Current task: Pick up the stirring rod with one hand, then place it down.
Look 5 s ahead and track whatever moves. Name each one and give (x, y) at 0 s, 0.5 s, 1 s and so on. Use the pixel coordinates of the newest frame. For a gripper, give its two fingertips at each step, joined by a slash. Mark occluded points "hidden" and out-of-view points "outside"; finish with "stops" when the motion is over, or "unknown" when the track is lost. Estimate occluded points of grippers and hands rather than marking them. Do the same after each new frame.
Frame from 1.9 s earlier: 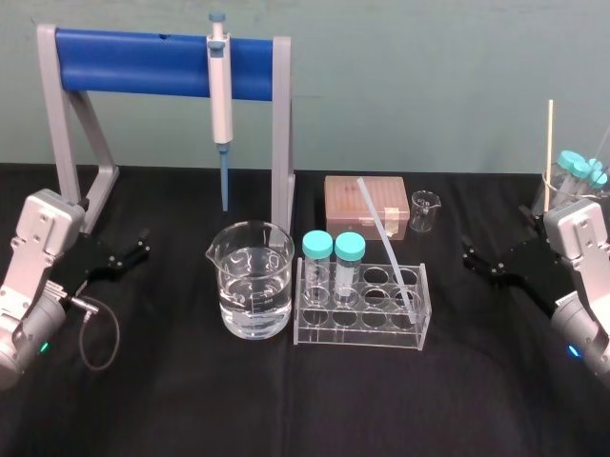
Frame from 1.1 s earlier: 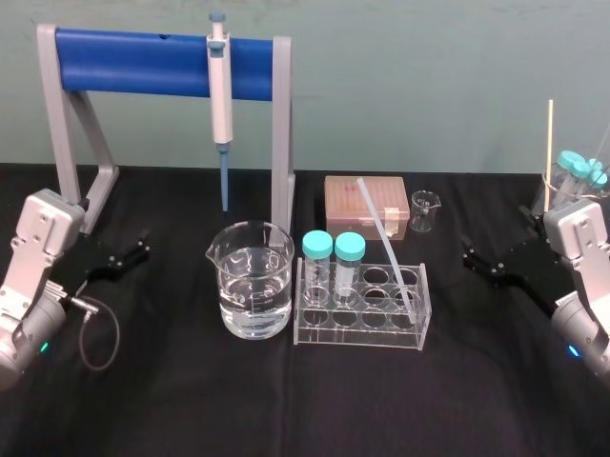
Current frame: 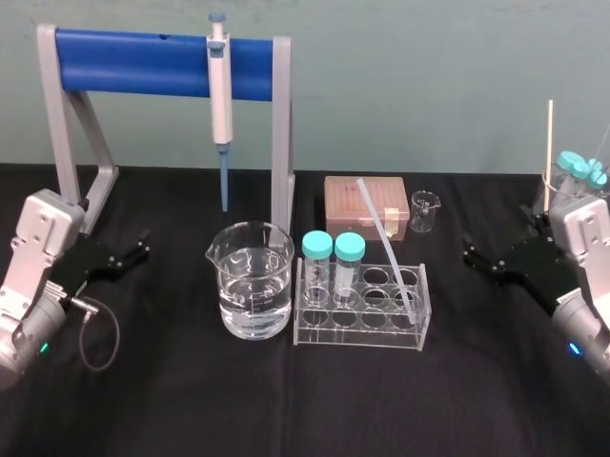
translucent white stirring rod: (387, 250) (387, 250) (387, 250) (387, 250) (387, 250) (387, 250) (390, 249) (395, 248) (397, 233) (400, 214) (422, 162)
robot's right gripper: (462, 235)/(516, 209) (417, 214)/(465, 195) (366, 208)/(410, 185) (349, 202)/(393, 181) (346, 205)/(390, 184) (347, 205)/(390, 185) (356, 200)/(381, 188) (368, 196)/(374, 194) (372, 188)/(376, 186) (381, 163)/(385, 161) (408, 108)/(413, 105)

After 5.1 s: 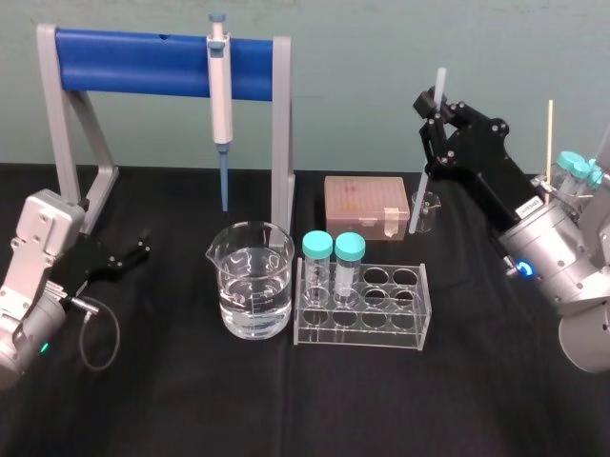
translucent white stirring rod: (428, 150) (438, 144) (441, 146) (440, 149) (439, 152) (438, 153) (437, 153) (434, 158) (430, 165) (426, 173) (416, 196)
robot's right gripper: (415, 97)/(420, 95) (430, 85)/(435, 82) (431, 87)/(437, 84) (429, 92)/(434, 89) (427, 94)/(432, 91) (427, 96)/(432, 93) (427, 95)/(432, 93) (425, 96)/(430, 93) (425, 96)/(430, 93) (421, 101)/(426, 99) (402, 140)/(407, 138)

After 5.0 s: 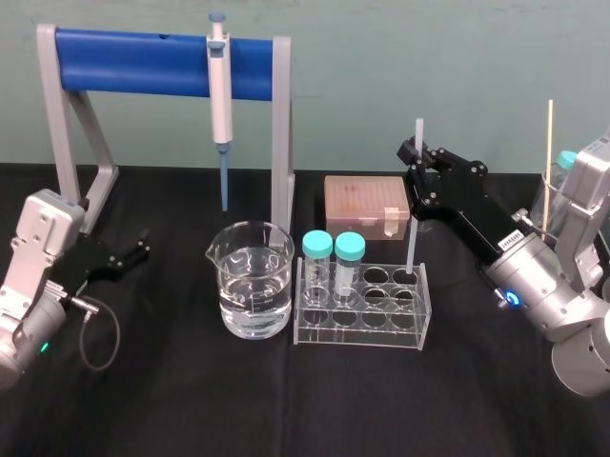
translucent white stirring rod: (416, 196) (408, 203) (403, 215) (401, 229) (402, 238) (403, 244) (393, 248) stops
robot's right gripper: (402, 140)/(407, 138) (395, 150)/(399, 148) (389, 161)/(393, 159) (385, 177)/(389, 175) (384, 188)/(388, 186) (385, 193)/(389, 191) (376, 194)/(393, 186) (365, 198)/(403, 180) (383, 182)/(431, 163) (439, 193)/(491, 183) (439, 200)/(491, 189)

